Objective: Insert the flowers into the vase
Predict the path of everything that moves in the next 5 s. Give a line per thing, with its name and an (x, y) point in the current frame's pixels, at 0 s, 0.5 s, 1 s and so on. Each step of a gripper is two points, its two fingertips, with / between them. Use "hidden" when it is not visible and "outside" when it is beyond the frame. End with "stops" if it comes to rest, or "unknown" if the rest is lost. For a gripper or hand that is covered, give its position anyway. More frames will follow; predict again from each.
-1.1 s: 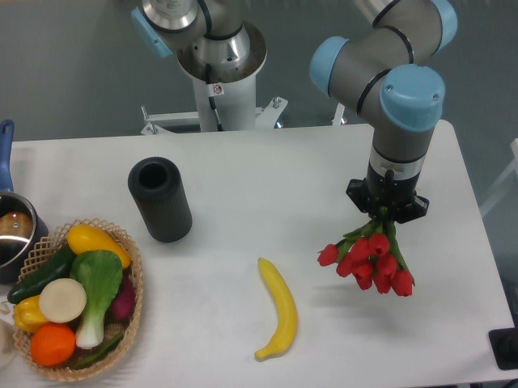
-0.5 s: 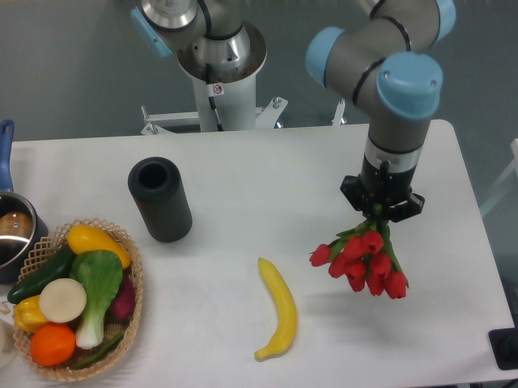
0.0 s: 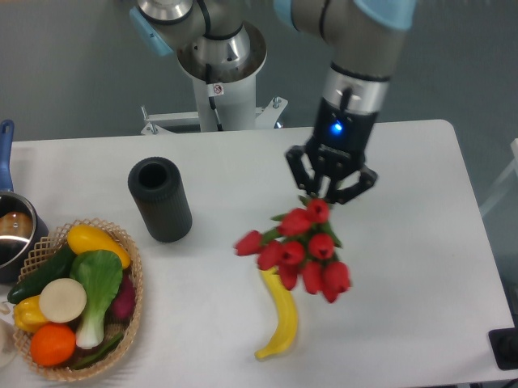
red tulip bouquet: (299, 247) (207, 210) (129, 145) (111, 126) (103, 123) (108, 140) (117, 156) (126, 174) (128, 166) (127, 160) (125, 160)
gripper: (331, 216)/(331, 216) (231, 199)/(231, 199) (157, 144)/(157, 144) (126, 119)/(126, 119) (123, 125)/(123, 125) (127, 140)/(127, 140) (140, 160)/(129, 147) (165, 183)/(131, 146) (178, 173)/(143, 140) (255, 157)/(213, 139) (352, 152)/(305, 144)

